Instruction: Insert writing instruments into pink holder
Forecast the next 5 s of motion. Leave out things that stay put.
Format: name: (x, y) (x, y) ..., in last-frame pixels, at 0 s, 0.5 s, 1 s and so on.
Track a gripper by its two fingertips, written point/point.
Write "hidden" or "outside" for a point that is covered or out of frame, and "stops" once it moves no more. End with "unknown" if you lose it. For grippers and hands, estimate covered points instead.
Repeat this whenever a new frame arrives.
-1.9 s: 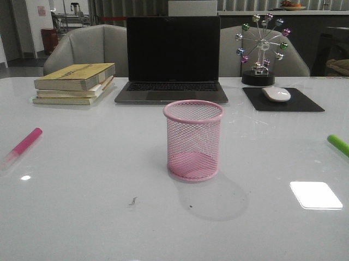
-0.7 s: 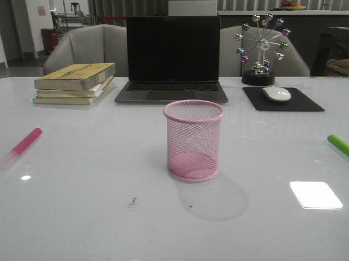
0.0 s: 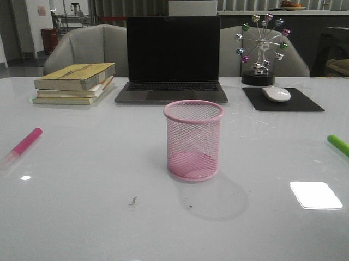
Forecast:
green highlighter pen: (344, 148) (344, 148) (344, 148) (344, 148) (344, 148) (344, 148) (344, 148) (344, 148) (346, 102) (328, 59) (265, 50)
robot's right gripper: outside outside outside outside outside (333, 143)/outside (326, 149)/outside (333, 151)/outside (336, 102)/outside (328, 35)/(348, 36) outside

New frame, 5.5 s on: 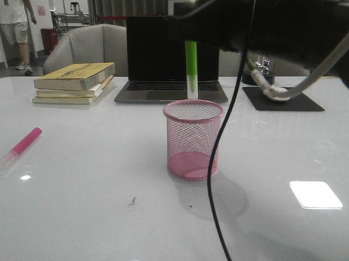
green highlighter pen: (191, 52) (189, 106) (189, 127) stops
pink highlighter pen: (21, 148) (21, 148) (21, 148) (21, 148) (21, 148) (21, 148) (21, 148) (21, 148) (21, 148) (21, 148) (16, 116)
robot's left gripper: outside outside outside outside outside outside outside outside/(21, 118) (6, 134)/(42, 135) (17, 137)/(45, 138) (24, 139)/(34, 140)
robot's right gripper: (185, 11)/(202, 10) (176, 77)/(193, 74) (198, 52)/(226, 48) (347, 18)/outside outside stops

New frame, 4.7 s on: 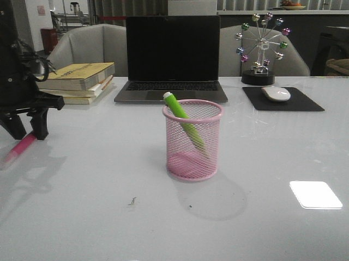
pink highlighter pen: (21, 148) (13, 100) (6, 51) (60, 32) (162, 38) (202, 78) (202, 92) (200, 128) stops
robot's left gripper: (21, 138)/(39, 139) (22, 133)/(33, 133) (3, 47)/(16, 48) outside outside (209, 54)/(222, 55) (207, 65)/(225, 67) (201, 81)/(230, 84) (130, 9)/(161, 7) outside outside

